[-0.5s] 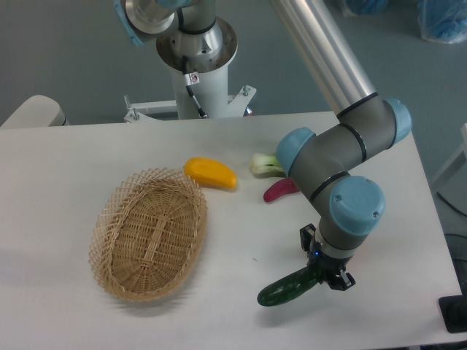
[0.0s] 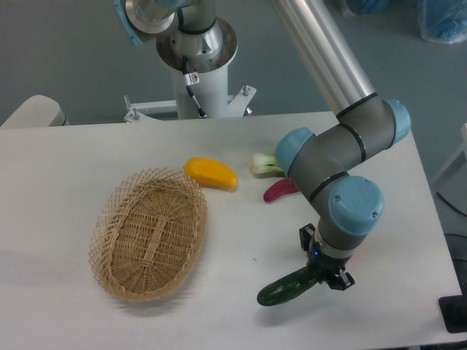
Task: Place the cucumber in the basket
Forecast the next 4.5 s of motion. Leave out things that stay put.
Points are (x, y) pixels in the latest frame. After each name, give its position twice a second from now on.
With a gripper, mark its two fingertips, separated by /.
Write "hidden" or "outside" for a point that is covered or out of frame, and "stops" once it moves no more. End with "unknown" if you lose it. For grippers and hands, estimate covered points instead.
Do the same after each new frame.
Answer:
dark green cucumber: (292, 286) (256, 267) (221, 248) (192, 237) (171, 234) (151, 232) stops
gripper: (325, 281)/(317, 269) (314, 273)/(307, 261) (268, 244)/(261, 232) (212, 229)/(206, 218) (184, 221)/(177, 211) (174, 223)/(166, 211) (193, 240)/(169, 209) (255, 266)/(229, 232) (313, 297)/(286, 260) (320, 302)/(295, 264)

